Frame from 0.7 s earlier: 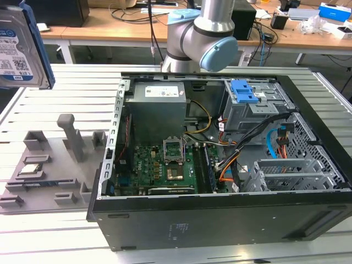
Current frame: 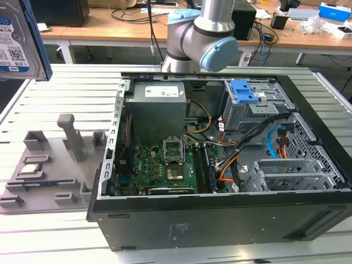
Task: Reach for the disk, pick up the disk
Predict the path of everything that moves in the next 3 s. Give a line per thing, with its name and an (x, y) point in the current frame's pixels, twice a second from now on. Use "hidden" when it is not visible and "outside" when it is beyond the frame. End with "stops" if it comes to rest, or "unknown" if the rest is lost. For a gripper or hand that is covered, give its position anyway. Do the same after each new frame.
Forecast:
hard disk in blue caddy: (20, 42) (19, 39) (18, 35) (18, 32) stops

